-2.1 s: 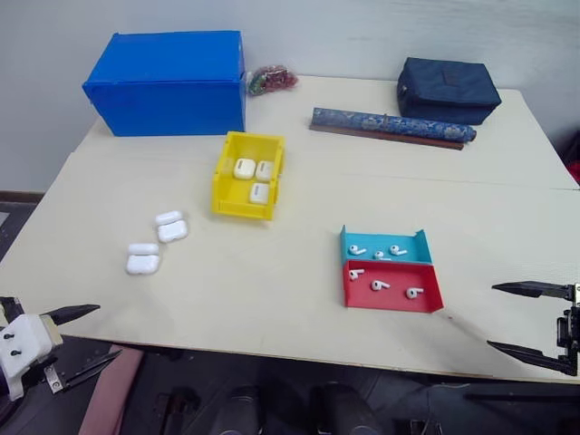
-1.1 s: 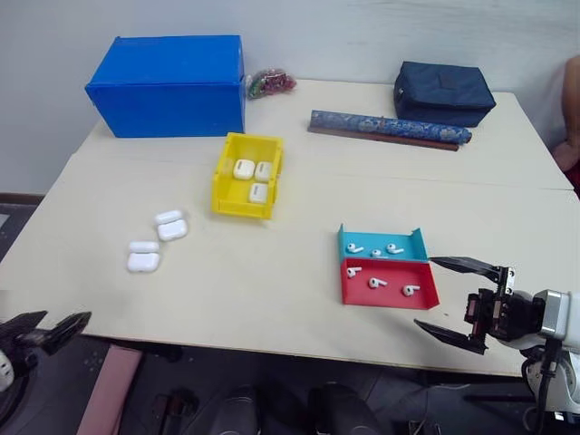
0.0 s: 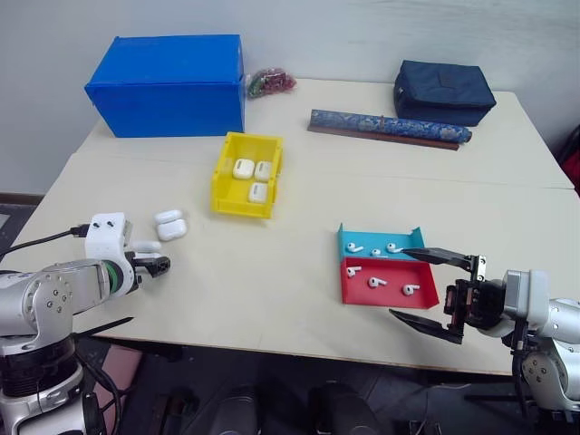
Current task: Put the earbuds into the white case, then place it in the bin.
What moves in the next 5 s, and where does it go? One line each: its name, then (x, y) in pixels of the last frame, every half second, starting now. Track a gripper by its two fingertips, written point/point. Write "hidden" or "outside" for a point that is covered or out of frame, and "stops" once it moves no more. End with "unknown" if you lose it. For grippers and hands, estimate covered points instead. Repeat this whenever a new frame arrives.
white earbud charging case: (144, 256) (144, 257) (175, 257) (273, 264) (323, 279) (322, 290) (320, 294) (317, 296) (314, 296) (312, 295) (318, 286)
white earbud: (411, 290) (410, 289) (418, 292) (419, 292) (416, 290) (418, 291) (419, 291) (419, 290) (418, 290) (418, 290) (416, 260)
left gripper: (130, 259)/(169, 264) (129, 260)/(164, 263) (164, 255)/(194, 267) (268, 249)/(291, 285) (322, 257)/(339, 305) (321, 269)/(337, 315) (319, 272)/(335, 318) (316, 274)/(332, 319) (313, 275)/(328, 318) (311, 275)/(327, 318) (318, 264)/(333, 311)
right gripper: (401, 250)/(389, 309) (403, 256)/(391, 314) (422, 264)/(410, 320) (492, 295)/(476, 343) (482, 294)/(472, 331) (426, 280)/(425, 304) (410, 283)/(412, 300) (412, 283)/(415, 299) (412, 281)/(414, 297) (413, 285)/(414, 296) (411, 253)/(410, 265)

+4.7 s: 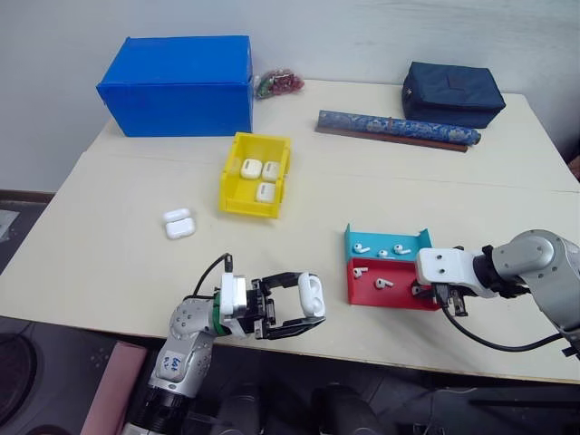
white earbud charging case: (311, 295) (322, 280) (329, 262) (331, 253) (330, 248) (324, 247) (295, 255) stops
white earbud: (419, 290) (414, 239) (357, 230) (340, 232) (338, 233) (330, 238) (300, 246) stops
left gripper: (310, 275)/(326, 318) (324, 256)/(338, 307) (328, 239)/(343, 291) (330, 231)/(345, 283) (329, 227)/(345, 277) (322, 227)/(338, 276) (295, 239)/(310, 278) stops
right gripper: (413, 286)/(415, 295) (409, 230)/(407, 245) (352, 216)/(346, 235) (337, 218)/(330, 236) (344, 223)/(337, 255) (377, 220)/(362, 272) (486, 257)/(455, 295) (433, 228)/(421, 261) (405, 235)/(403, 255) (399, 243)/(399, 257) (397, 242)/(397, 255)

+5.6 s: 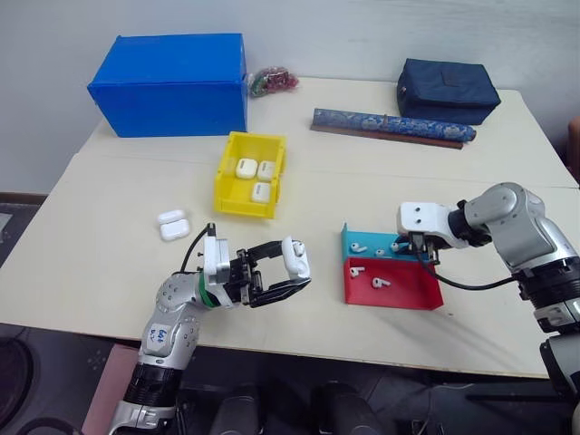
white earbud charging case: (295, 258) (303, 254) (319, 234) (322, 228) (321, 226) (316, 228) (298, 237) (316, 250) (300, 222) (276, 182) (251, 143)
white earbud: (299, 249) (306, 245) (322, 226) (325, 219) (324, 217) (320, 219) (297, 227) hidden hidden hidden hidden
white earbud: (398, 247) (396, 238) (360, 204) (334, 215) (329, 226) (324, 232) (302, 243) hidden hidden hidden hidden
left gripper: (293, 243)/(311, 280) (299, 237)/(319, 275) (315, 219)/(335, 256) (319, 214)/(339, 251) (318, 213)/(338, 249) (312, 216)/(334, 251) (294, 225)/(314, 259) (316, 235)/(328, 270) (297, 209)/(313, 238) (267, 174)/(290, 194) (237, 140)/(267, 150)
right gripper: (395, 241)/(395, 253) (395, 230)/(394, 242) (358, 195)/(355, 208) (334, 206)/(330, 219) (328, 217)/(324, 231) (334, 221)/(330, 240) (348, 231)/(347, 262) (322, 247)/(322, 257) (353, 236)/(342, 253) (398, 219)/(373, 250) (443, 202)/(404, 247)

